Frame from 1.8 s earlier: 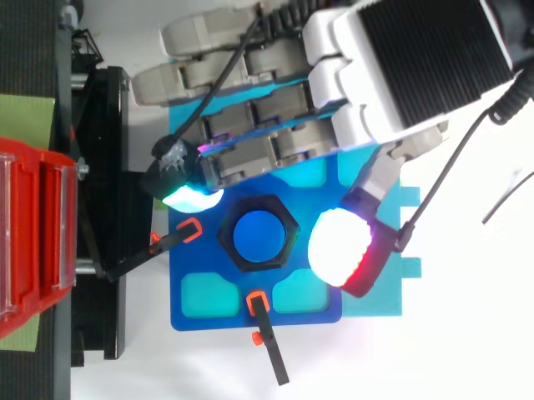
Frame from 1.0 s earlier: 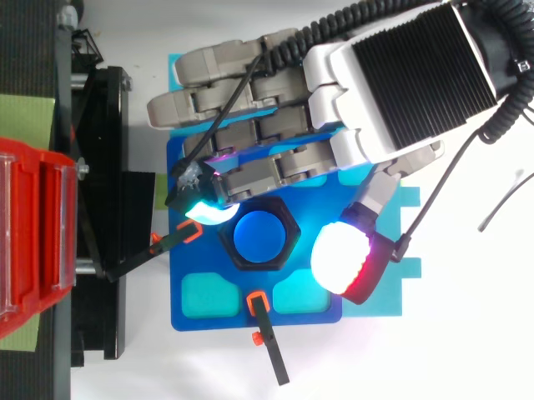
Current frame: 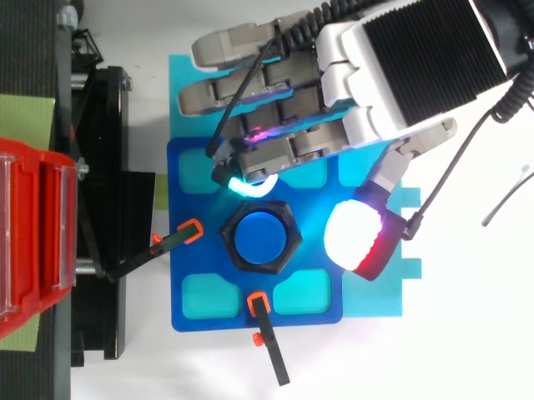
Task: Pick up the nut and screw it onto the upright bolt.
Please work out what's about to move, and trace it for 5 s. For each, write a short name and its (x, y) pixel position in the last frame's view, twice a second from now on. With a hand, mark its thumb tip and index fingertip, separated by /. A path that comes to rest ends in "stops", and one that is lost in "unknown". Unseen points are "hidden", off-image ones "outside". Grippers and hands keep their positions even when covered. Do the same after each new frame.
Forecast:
five-fingered robot hand: (345, 242)/(252, 188) (348, 245)/(259, 184) (345, 247)/(209, 174) (309, 275)/(180, 205) (303, 295)/(188, 226) (302, 290)/(203, 219) (307, 277)/(221, 205) (308, 271)/(219, 197) (305, 273)/(203, 196) (303, 274)/(187, 195) (302, 316)/(197, 238)

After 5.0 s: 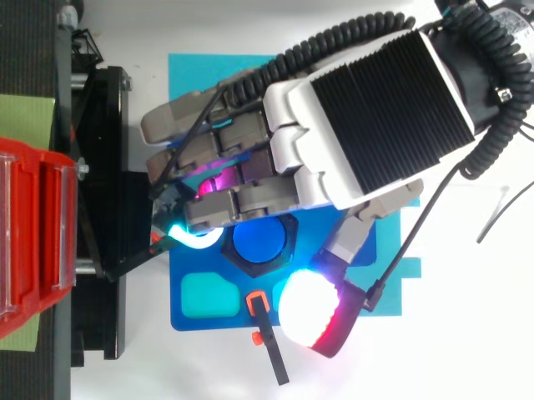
five-fingered robot hand: (302, 316)/(197, 238) (305, 322)/(204, 244) (311, 300)/(219, 224) (318, 278)/(235, 203) (325, 258)/(249, 184) (326, 258)/(232, 181) (316, 277)/(193, 199) (305, 321)/(173, 246) (307, 320)/(183, 248) (308, 317)/(188, 247) (309, 313)/(197, 245)

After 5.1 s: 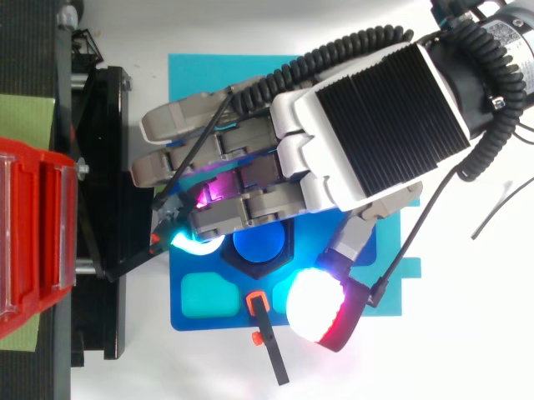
five-fingered robot hand: (310, 312)/(199, 244) (310, 304)/(206, 236) (315, 291)/(212, 223) (320, 271)/(230, 202) (330, 247)/(262, 182) (335, 227)/(261, 162) (334, 237)/(224, 170) (327, 264)/(203, 200) (326, 270)/(217, 207) (327, 264)/(224, 199) (327, 259)/(221, 192)

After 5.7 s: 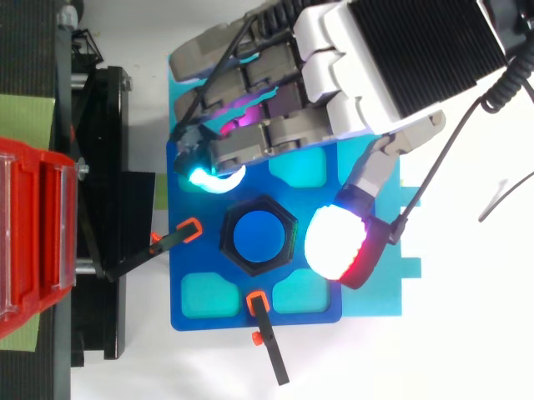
five-fingered robot hand: (329, 251)/(217, 182) (321, 272)/(206, 205) (314, 292)/(194, 229) (319, 278)/(212, 215) (324, 265)/(222, 202) (327, 255)/(233, 191) (329, 251)/(237, 184) (327, 253)/(205, 189) (313, 281)/(169, 221) (310, 298)/(176, 238) (311, 298)/(198, 245)

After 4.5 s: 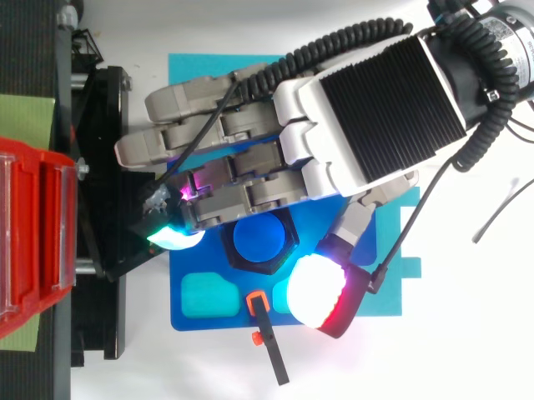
five-fingered robot hand: (310, 298)/(176, 238) (311, 298)/(198, 245) (310, 293)/(204, 240) (315, 284)/(203, 233) (321, 276)/(207, 222) (327, 268)/(211, 212) (329, 260)/(221, 203) (330, 251)/(231, 194) (332, 243)/(240, 186) (346, 226)/(249, 167) (431, 203)/(319, 129)

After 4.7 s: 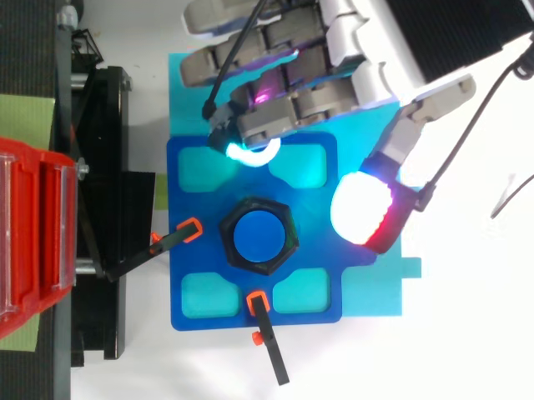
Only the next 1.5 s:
five-fingered robot hand: (355, 216)/(253, 155) (482, 195)/(364, 112) (515, 185)/(418, 108) (532, 179)/(451, 105)

